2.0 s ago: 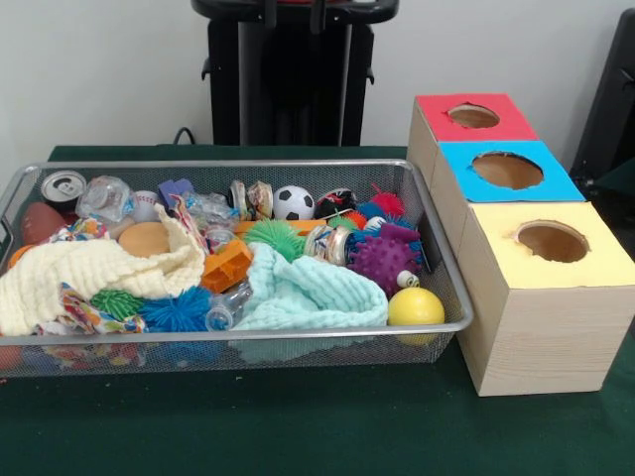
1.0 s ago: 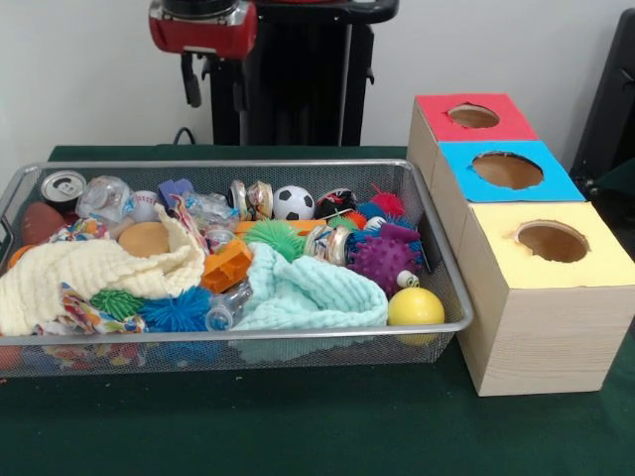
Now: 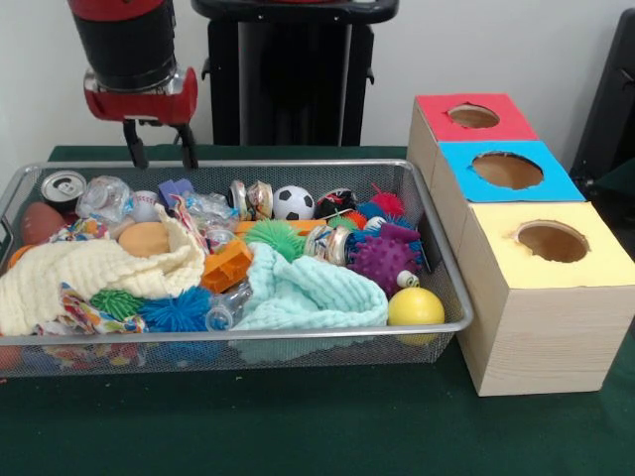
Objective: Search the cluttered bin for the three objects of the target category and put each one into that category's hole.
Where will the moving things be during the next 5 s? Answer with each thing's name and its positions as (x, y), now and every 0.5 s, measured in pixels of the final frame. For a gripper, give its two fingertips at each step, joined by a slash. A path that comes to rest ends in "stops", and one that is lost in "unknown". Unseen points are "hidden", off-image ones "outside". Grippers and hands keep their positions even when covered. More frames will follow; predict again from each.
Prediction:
crushed clear plastic bottle: (211, 218) (212, 218) (212, 215) (214, 212) (224, 209) (219, 219) stops
gripper: (179, 169)/(142, 168) (195, 198)/(160, 199) (188, 217)/(153, 220) (158, 224)/(121, 226) (183, 205)/(149, 209) (219, 160)/(187, 165) (239, 148)/(208, 155) (260, 166)/(230, 173) (257, 173)/(226, 180) (234, 169)/(202, 176) (230, 193)/(196, 200)

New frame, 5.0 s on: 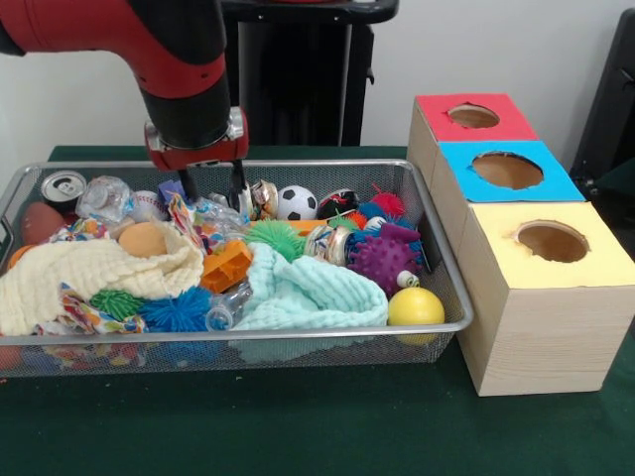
gripper: (230, 193)/(196, 200) (240, 207)/(207, 215) (234, 223)/(201, 231) (230, 233)/(197, 241) (218, 243)/(183, 251) (217, 228)/(183, 237) (213, 186)/(180, 196) (226, 182)/(194, 191) (248, 195)/(218, 206) (243, 195)/(213, 206) (229, 202)/(196, 212)

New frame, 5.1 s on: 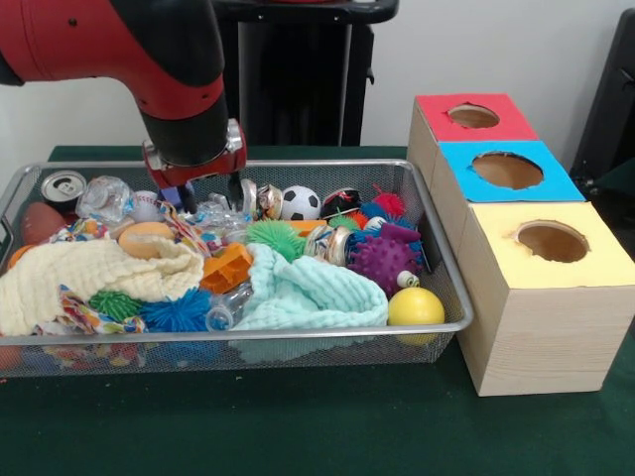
crushed clear plastic bottle: (219, 220) (220, 220) (221, 222) (219, 224) (218, 225) (218, 225) (220, 219) (225, 207) (214, 218) stops
gripper: (229, 204)/(195, 214) (227, 217)/(193, 227) (240, 225)/(207, 235) (235, 235)/(203, 245) (234, 235)/(202, 246) (226, 239)/(209, 245) (227, 239)/(210, 244) (224, 200)/(210, 205) (234, 175)/(234, 175) (252, 159)/(252, 159) (258, 136)/(258, 136)

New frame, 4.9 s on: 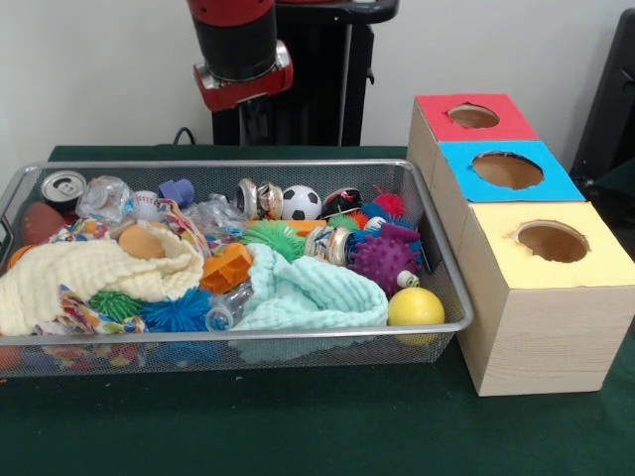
gripper: (257, 138)/(257, 138) (283, 131)/(260, 140) (281, 135)/(250, 145) (248, 150)/(215, 157) (212, 170)/(177, 175) (204, 183)/(170, 187) (216, 191)/(184, 197) (227, 199)/(195, 202) (238, 175)/(208, 173) (237, 179)/(209, 175) (239, 182)/(211, 176)

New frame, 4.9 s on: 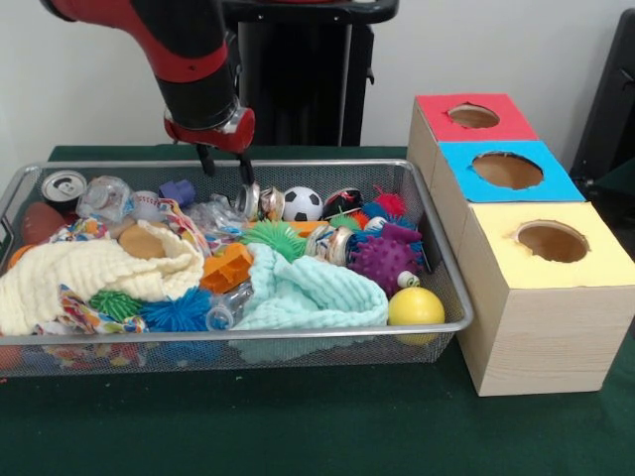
crushed clear plastic bottle: (214, 218) (214, 218) (214, 218) (215, 220) (217, 223) (219, 230) (218, 231) (216, 231) (216, 221) stops
purple toy block: (177, 193) (177, 193) (177, 193) (174, 197) (181, 195) (187, 199) (188, 199) (188, 199) (190, 195) stops
gripper: (240, 182)/(212, 176) (239, 182)/(211, 177) (237, 187)/(209, 181) (229, 208)/(200, 202) (237, 215)/(207, 210) (244, 231)/(213, 227) (244, 237)/(213, 233) (245, 240)/(214, 238) (240, 221)/(208, 219) (231, 177)/(197, 174) (229, 154)/(195, 151)

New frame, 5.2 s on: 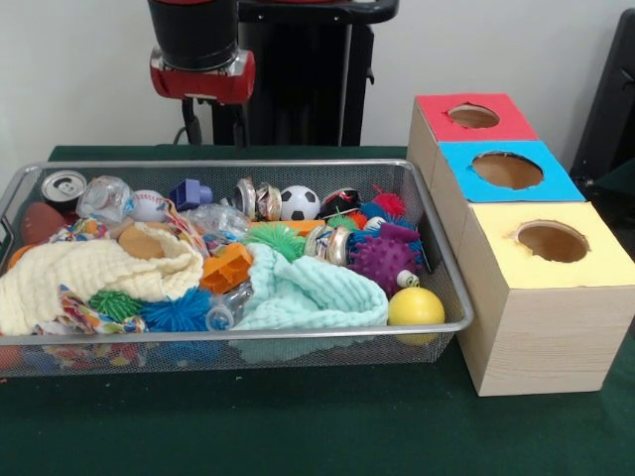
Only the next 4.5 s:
gripper: (232, 148)/(197, 145) (248, 156)/(215, 154) (283, 161)/(250, 160) (316, 166)/(281, 167) (303, 195)/(268, 198) (305, 226)/(269, 233) (339, 218)/(305, 231) (377, 202)/(347, 221) (352, 214)/(322, 233) (332, 241)/(302, 261)

